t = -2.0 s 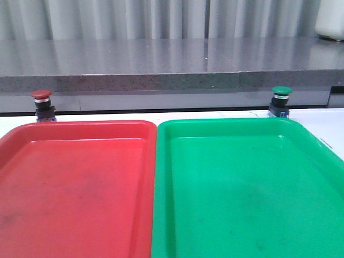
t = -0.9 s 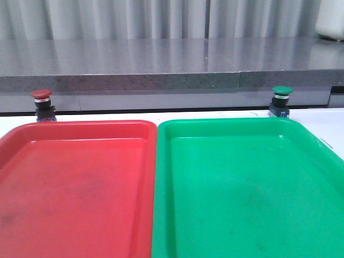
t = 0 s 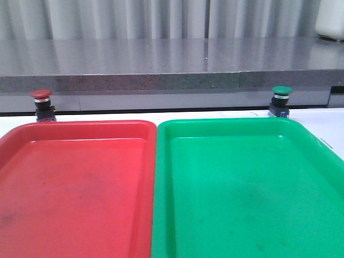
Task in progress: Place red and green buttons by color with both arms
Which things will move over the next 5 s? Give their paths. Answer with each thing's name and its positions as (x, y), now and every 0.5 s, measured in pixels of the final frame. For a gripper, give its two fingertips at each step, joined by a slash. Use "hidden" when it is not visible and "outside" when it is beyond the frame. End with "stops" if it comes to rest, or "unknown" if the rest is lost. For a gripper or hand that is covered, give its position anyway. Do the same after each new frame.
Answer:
red push button: (44, 107) (44, 107) (44, 107) (44, 107) (44, 107) (44, 106) (31, 75) (21, 85) (28, 113) (45, 149) (50, 161)
robot's left gripper: outside outside outside outside/(3, 55) (41, 106)/(70, 104) (53, 128)/(71, 126) (42, 78)/(59, 76) (35, 82)/(56, 81) (59, 149)/(79, 151) (70, 173)/(91, 175) (64, 153)/(92, 155)

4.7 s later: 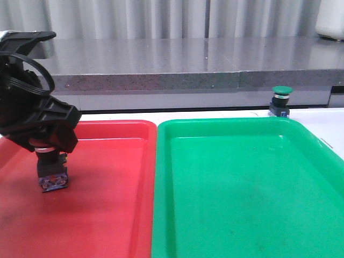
green push button: (280, 103) (280, 103) (280, 103) (280, 103) (280, 103) (280, 103) (280, 103) (281, 99) (287, 79) (289, 75) (277, 118)
robot's left gripper: (68, 173)/(94, 175) (48, 121)/(78, 121) outside outside stops
robot's right gripper: outside outside outside outside outside (321, 42)/outside (271, 88)/(300, 89) (271, 99)/(288, 100) (275, 66)/(292, 66) (267, 71)/(287, 68) (248, 142)/(266, 136)

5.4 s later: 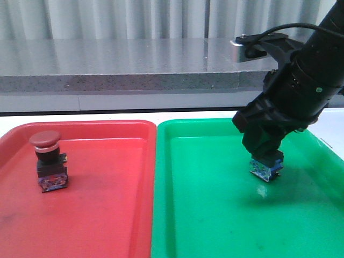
robot's right gripper: (246, 146)/(265, 140) (252, 117)/(277, 109) outside outside outside outside outside outside outside outside outside

